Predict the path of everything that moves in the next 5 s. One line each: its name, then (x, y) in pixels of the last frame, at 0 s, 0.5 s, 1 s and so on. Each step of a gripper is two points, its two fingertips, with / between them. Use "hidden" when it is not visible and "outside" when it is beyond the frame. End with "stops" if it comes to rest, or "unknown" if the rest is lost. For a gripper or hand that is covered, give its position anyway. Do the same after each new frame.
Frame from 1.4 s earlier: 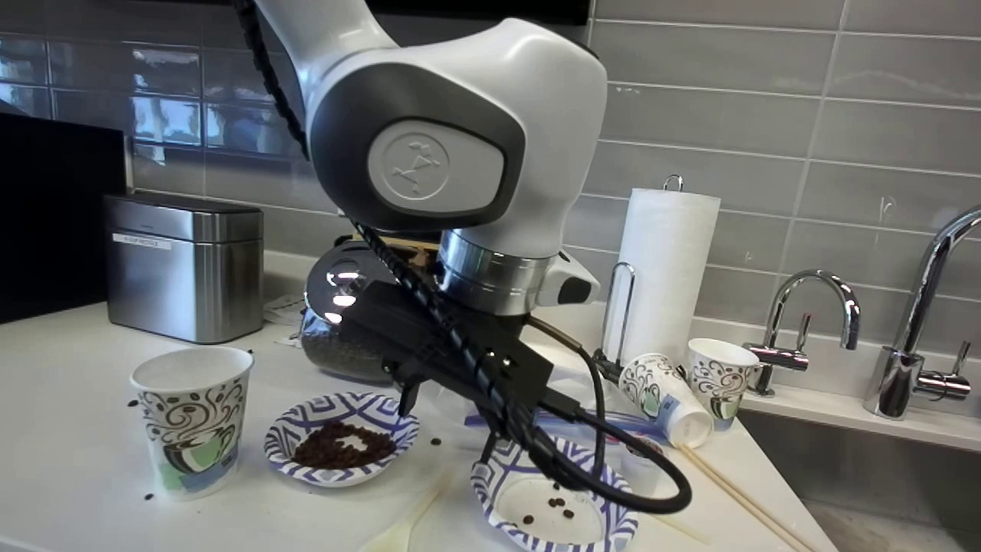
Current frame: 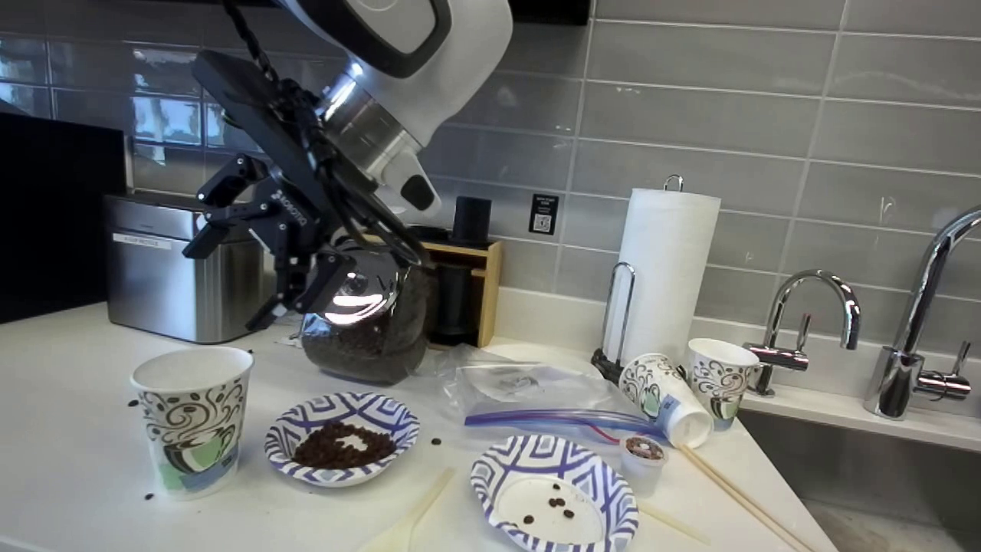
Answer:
patterned paper cup: (193, 420) (193, 420) (193, 420) (195, 420) (199, 420) (204, 420) (199, 407) (194, 393) (196, 378) (205, 366) (216, 365)
gripper: (254, 331)/(196, 264) (229, 335)/(180, 280) (219, 368)/(168, 318) (224, 379)/(177, 332) (206, 381)/(179, 351) (197, 375)/(191, 368) (205, 369)/(202, 367) (187, 354)/(185, 351) (182, 328)/(179, 325) (200, 330)/(197, 327) (208, 333)/(205, 330)

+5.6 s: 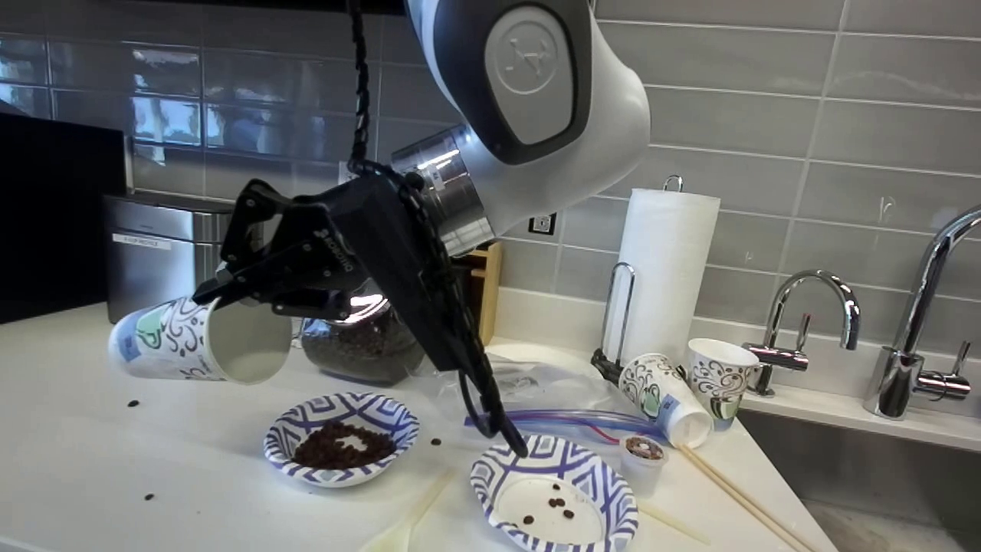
patterned paper cup: (204, 339) (230, 318) (244, 311) (232, 300) (233, 278) (239, 253) (245, 228) (234, 216) (222, 204) (213, 226) (208, 253)
gripper: (202, 306)/(199, 303) (234, 292)/(231, 289) (249, 290)/(247, 287) (239, 281)/(236, 279) (251, 274)/(249, 272) (259, 247)/(257, 246) (269, 230)/(267, 228) (276, 219)/(274, 217) (248, 190)/(245, 188) (209, 212)/(206, 211) (197, 238)/(193, 238)

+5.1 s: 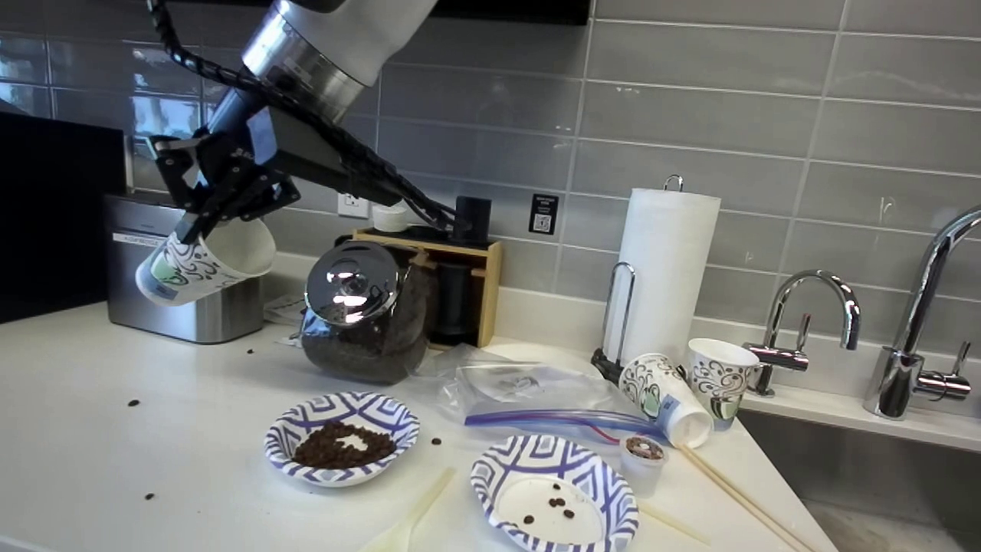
patterned paper cup: (207, 259) (206, 262) (206, 265) (215, 267) (228, 283) (221, 298) (216, 325) (211, 346) (215, 358) (222, 365) (221, 381)
gripper: (187, 244)/(183, 243) (185, 247)/(181, 247) (177, 252)/(173, 252) (194, 247)/(191, 247) (203, 267)/(200, 267) (196, 277)/(193, 278) (190, 304)/(186, 305) (187, 320)/(184, 321) (192, 334)/(189, 335) (205, 343)/(202, 344) (206, 352)/(195, 358)

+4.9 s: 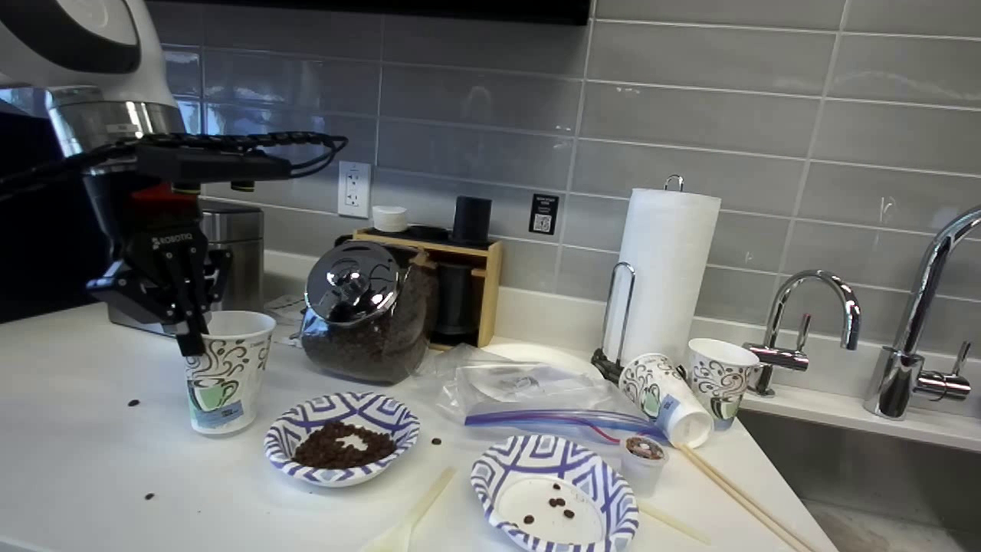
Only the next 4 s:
patterned paper cup: (227, 371) (214, 383) stops
gripper: (202, 352)/(199, 353) (221, 339)/(180, 361) (231, 324)/(160, 360) (232, 322)/(160, 358) (230, 293)/(146, 320) (226, 264)/(132, 282) (227, 259)/(118, 270) (224, 260)/(107, 268) (224, 258)/(106, 266)

